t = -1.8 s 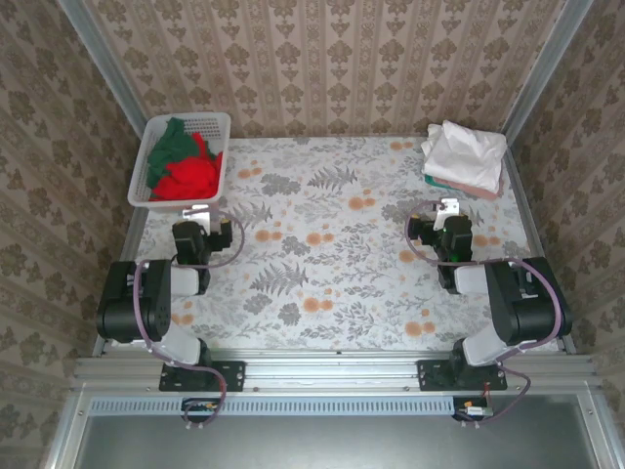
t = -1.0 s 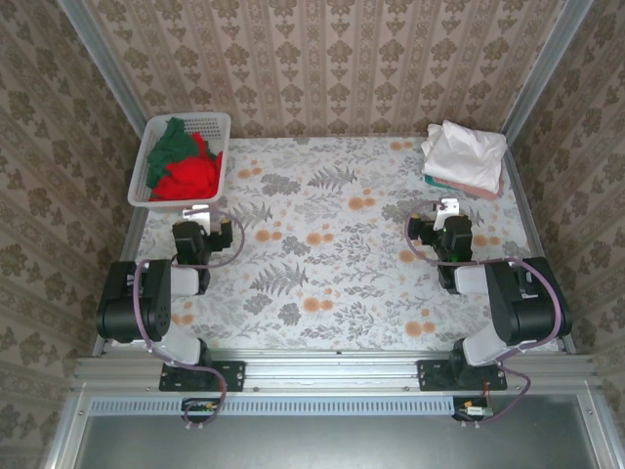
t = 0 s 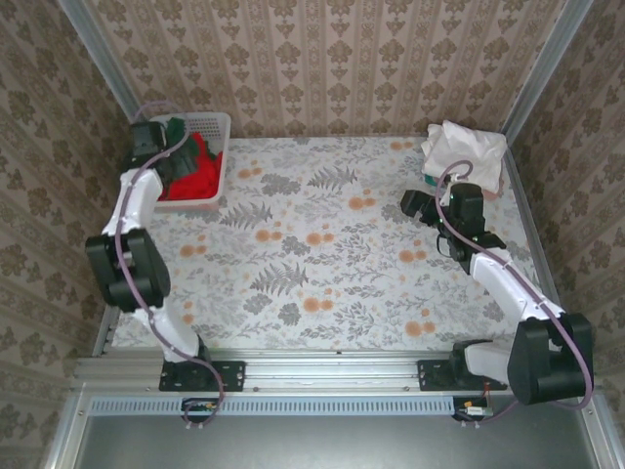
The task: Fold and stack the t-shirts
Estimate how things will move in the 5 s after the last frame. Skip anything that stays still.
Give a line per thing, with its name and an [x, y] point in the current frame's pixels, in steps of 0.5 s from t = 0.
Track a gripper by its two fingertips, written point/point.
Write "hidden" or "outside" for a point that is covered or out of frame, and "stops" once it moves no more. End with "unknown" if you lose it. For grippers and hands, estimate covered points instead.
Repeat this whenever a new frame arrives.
red t-shirt with bear print: [190, 173] [190, 173] [195, 166] [274, 179] [325, 207] [312, 227] [310, 228] [309, 226] [302, 225] [293, 218] [312, 181]
robot's left gripper: [159, 176]/[187, 164] [186, 174]/[196, 170] [204, 133]/[204, 133] [260, 31]/[260, 31] [262, 128]/[271, 127] [240, 178]/[273, 176] [339, 248]/[362, 259] [336, 249]/[336, 249] [267, 233]/[267, 233] [216, 212]/[216, 212] [217, 116]/[218, 116]
robot's right gripper: [409, 196]/[438, 206] [408, 209]/[438, 218] [408, 208]/[438, 217] [407, 205]/[436, 212] [400, 214]/[427, 220] [357, 245]/[380, 247] [411, 228]/[435, 241] [403, 237]/[426, 248] [350, 269]/[371, 270] [380, 241]/[381, 241] [426, 157]/[427, 157]

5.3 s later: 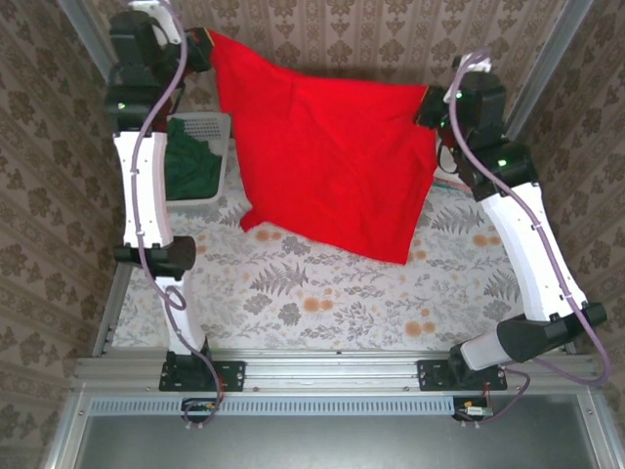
red t-shirt with bear print: [328, 154] [288, 180] [323, 231] [329, 240] [334, 243] [343, 247] [346, 248] [340, 240] [329, 229] [325, 225] [325, 225]
robot's left gripper: [205, 35]/[206, 35] [181, 160]/[182, 160] [209, 279]/[226, 269] [244, 222]/[266, 215] [266, 159]/[281, 155] [269, 168]/[281, 165] [294, 173]/[295, 173] [282, 105]/[282, 105] [264, 155]/[287, 155] [238, 177]/[270, 173] [234, 226]/[262, 218]
robot's right gripper: [434, 92]/[435, 92] [443, 154]/[444, 154] [418, 262]/[431, 265] [350, 243]/[367, 242] [357, 262]/[372, 263] [378, 266]/[393, 270] [375, 264]/[390, 267] [371, 263]/[386, 266] [370, 255]/[385, 258] [371, 191]/[385, 194] [362, 171]/[372, 174]

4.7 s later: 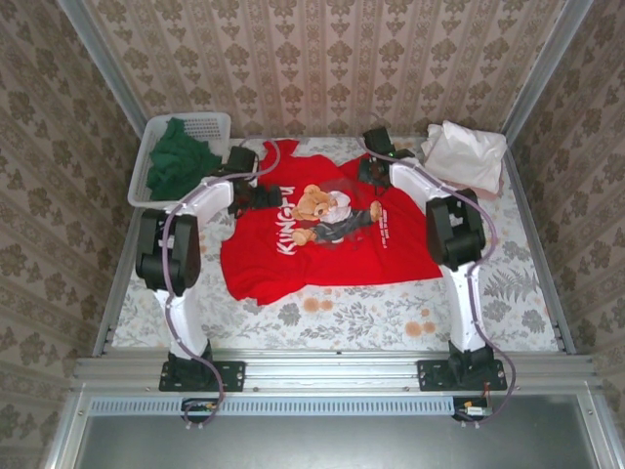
robot's left gripper: [244, 206]/[275, 201] [232, 227]/[259, 218] [233, 226]/[261, 216] [212, 236]/[244, 226] [201, 263]/[232, 248] [200, 261]/[229, 246] [201, 260]/[230, 245] [202, 260]/[231, 245] [204, 258]/[232, 243] [220, 252]/[249, 241] [232, 257]/[258, 248]
robot's right gripper: [365, 175]/[377, 177] [368, 173]/[378, 176] [399, 169]/[409, 175] [335, 194]/[353, 189] [274, 323]/[275, 312] [258, 316]/[258, 306] [262, 309]/[262, 297] [265, 301]/[265, 300] [260, 309]/[260, 308] [284, 308]/[291, 286] [378, 282]/[400, 284]

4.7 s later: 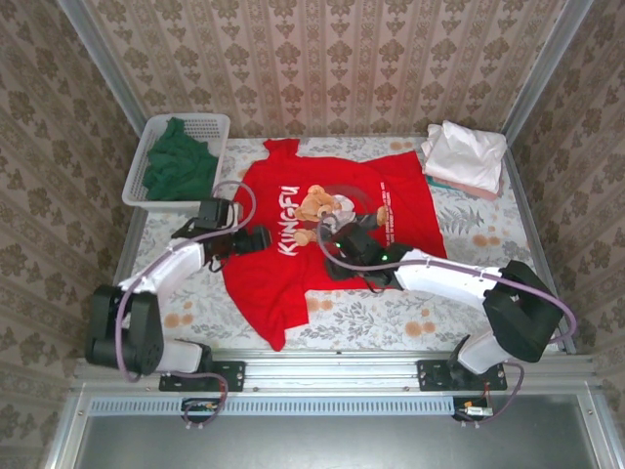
red t-shirt with bear print: [328, 230] [322, 232] [315, 234] stops
robot's left gripper: [236, 248]/[265, 240] [216, 259]/[240, 247] [218, 260]/[243, 247] [204, 256]/[232, 241] [205, 272]/[234, 257] [225, 305]/[254, 298] [239, 333]/[265, 333] [243, 350]/[264, 347] [254, 347]/[261, 345] [254, 338]/[254, 338] [249, 322]/[249, 322]
robot's right gripper: [330, 265]/[349, 256] [373, 276]/[394, 278] [286, 315]/[303, 302] [296, 315]/[311, 301] [343, 283]/[369, 275] [425, 275]/[449, 288] [420, 279]/[440, 290] [420, 284]/[437, 293] [423, 286]/[430, 289] [420, 288]/[442, 298] [427, 294]/[439, 299]

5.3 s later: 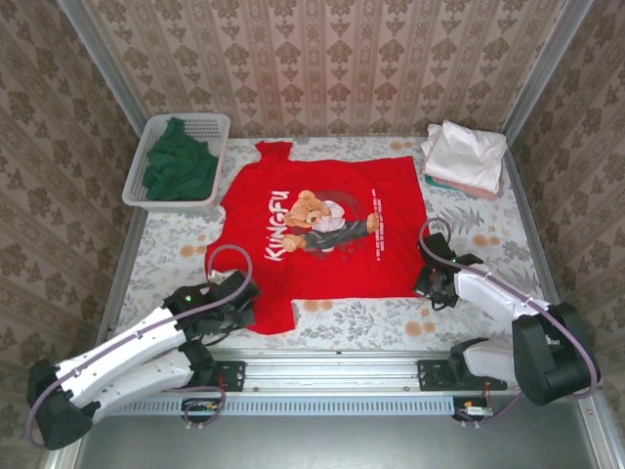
red t-shirt with bear print: [316, 235] [325, 232] [327, 222] [327, 215] [328, 212] [328, 210] [328, 210] [330, 211] [330, 216] stops
robot's left gripper: [243, 315]/[243, 314] [237, 297]/[237, 297] [234, 245]/[235, 245] [252, 201]/[252, 201] [255, 189]/[255, 189] [255, 183]/[264, 183] [241, 209]/[259, 206] [244, 256]/[257, 251] [235, 253]/[248, 248] [217, 263]/[234, 258] [263, 216]/[280, 214]
robot's right gripper: [431, 293]/[431, 293] [444, 279]/[445, 279] [445, 247]/[445, 248] [434, 221]/[435, 222] [433, 214]/[433, 214] [427, 208]/[437, 211] [370, 230]/[385, 229] [375, 247]/[390, 248] [379, 255]/[394, 255] [384, 255]/[402, 255] [368, 240]/[385, 239]

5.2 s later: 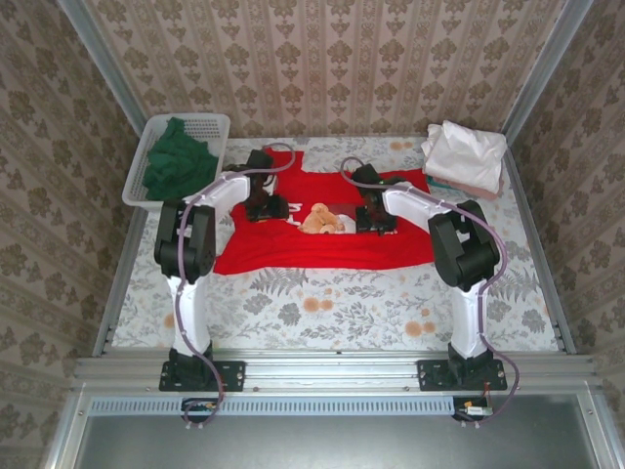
robot's left gripper: [266, 220]/[283, 218] [257, 213]/[276, 212] [271, 239]/[290, 236] [287, 226]/[292, 225] [301, 197]/[303, 197] [289, 193]/[303, 192] [255, 254]/[271, 251] [249, 248]/[265, 245] [248, 247]/[264, 244] [247, 246]/[263, 243] [243, 245]/[259, 242]
robot's right gripper: [365, 229]/[381, 228] [371, 230]/[388, 229] [365, 226]/[380, 226] [365, 224]/[380, 224] [369, 232]/[385, 232] [379, 232]/[396, 231] [379, 236]/[394, 236] [385, 218]/[401, 219] [406, 238]/[422, 240] [400, 209]/[416, 212] [383, 243]/[402, 245]

